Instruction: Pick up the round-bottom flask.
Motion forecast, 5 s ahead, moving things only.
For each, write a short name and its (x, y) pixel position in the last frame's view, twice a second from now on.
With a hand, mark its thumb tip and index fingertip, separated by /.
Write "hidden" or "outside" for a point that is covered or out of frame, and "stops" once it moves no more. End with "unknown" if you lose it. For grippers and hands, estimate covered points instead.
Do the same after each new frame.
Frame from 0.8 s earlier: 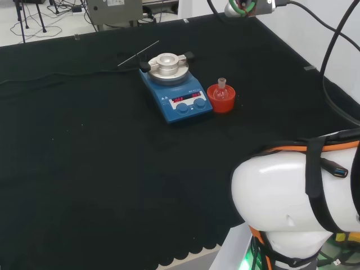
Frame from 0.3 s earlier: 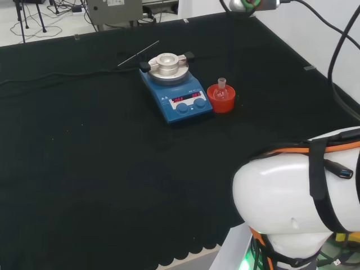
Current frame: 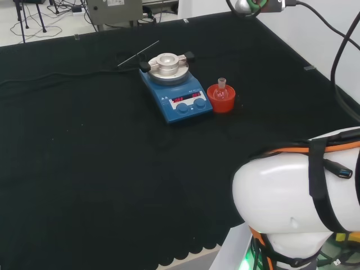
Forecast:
white five-fingered robot hand: outside outside outside (205, 24)/(215, 7) (214, 35)/(222, 19) (219, 44)/(228, 29) (221, 55)/(230, 41) (222, 67)/(232, 53) (223, 76)/(232, 61) (221, 81)/(229, 66) (219, 86)/(227, 70)

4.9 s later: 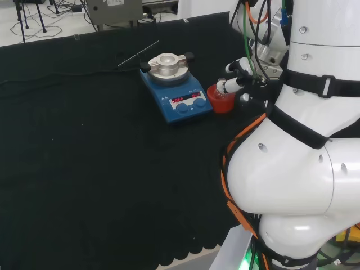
small glass round-bottom flask: (221, 91) (221, 91) (221, 91) (221, 91) (221, 91) (221, 91) (221, 90) (220, 90) (220, 88) (221, 83) (222, 80)
white five-fingered robot hand: (219, 85)/(227, 70) (218, 88)/(224, 73) (218, 88)/(224, 75) (217, 88)/(223, 76) (218, 87)/(223, 76) (219, 85)/(224, 76) (218, 85)/(222, 77) (216, 85)/(220, 79) (215, 83)/(219, 77) (217, 77)/(220, 72) (218, 74)/(221, 69)

